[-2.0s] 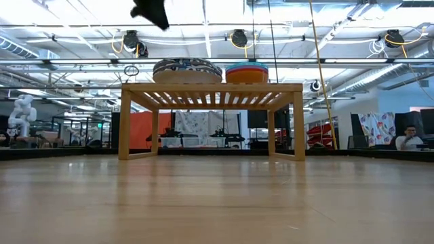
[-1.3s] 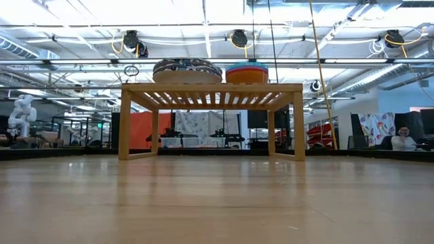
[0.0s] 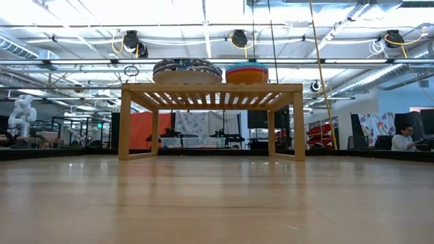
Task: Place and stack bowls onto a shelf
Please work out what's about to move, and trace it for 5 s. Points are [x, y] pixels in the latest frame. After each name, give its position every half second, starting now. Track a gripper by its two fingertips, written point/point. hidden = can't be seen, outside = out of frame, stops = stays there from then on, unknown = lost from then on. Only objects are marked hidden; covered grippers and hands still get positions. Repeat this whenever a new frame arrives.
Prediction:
robot's left gripper: outside outside outside outside outside outside [84, 14]/[83, 14] [103, 50]/[102, 49] [107, 73]/[107, 73] [109, 83]/[109, 83] [108, 84]/[108, 84]
robot's right gripper: outside outside outside outside outside outside [370, 2]/[370, 2] [358, 19]/[358, 19] [356, 29]/[356, 29] [356, 32]/[356, 32] [345, 46]/[345, 46]

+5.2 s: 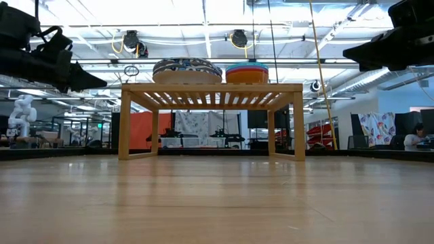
robot's right gripper: [345, 46]/[345, 46] [345, 50]/[345, 50] [342, 56]/[342, 56] [343, 58]/[343, 58] [342, 54]/[342, 54] stops

